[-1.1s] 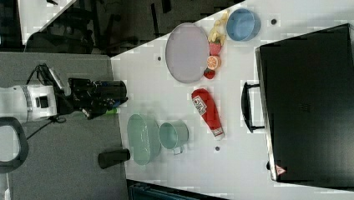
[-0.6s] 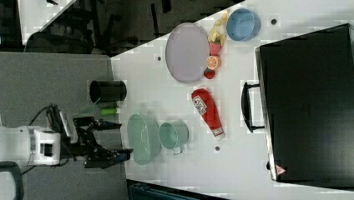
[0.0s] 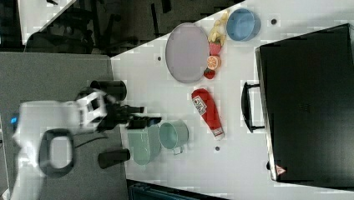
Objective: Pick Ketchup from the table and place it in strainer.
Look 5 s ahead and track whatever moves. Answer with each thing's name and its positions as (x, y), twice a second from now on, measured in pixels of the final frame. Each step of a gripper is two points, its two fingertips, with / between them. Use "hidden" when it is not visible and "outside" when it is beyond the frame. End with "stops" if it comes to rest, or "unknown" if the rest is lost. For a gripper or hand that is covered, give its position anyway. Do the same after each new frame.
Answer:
red ketchup bottle: (208, 112) (208, 112) (208, 112) (207, 112) (201, 114) (170, 117) (133, 120) (124, 124) (132, 130) (140, 136) (144, 138)
robot gripper: (144, 110)/(161, 119) (182, 107)/(191, 109) (192, 106)/(202, 108) (201, 105)/(212, 107) (201, 109)/(210, 111) (171, 112)/(179, 114) (134, 115)/(143, 117) (123, 120)/(131, 122) (129, 126)/(136, 128) (134, 133)/(140, 135) (130, 130)/(136, 136)

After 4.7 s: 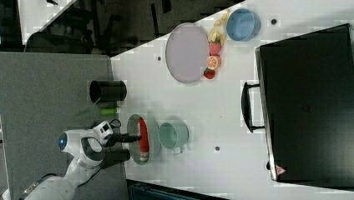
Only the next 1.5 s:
robot gripper: (137, 135)/(142, 138) (124, 125)/(131, 134) (111, 115)/(121, 129) (100, 106)/(112, 125)

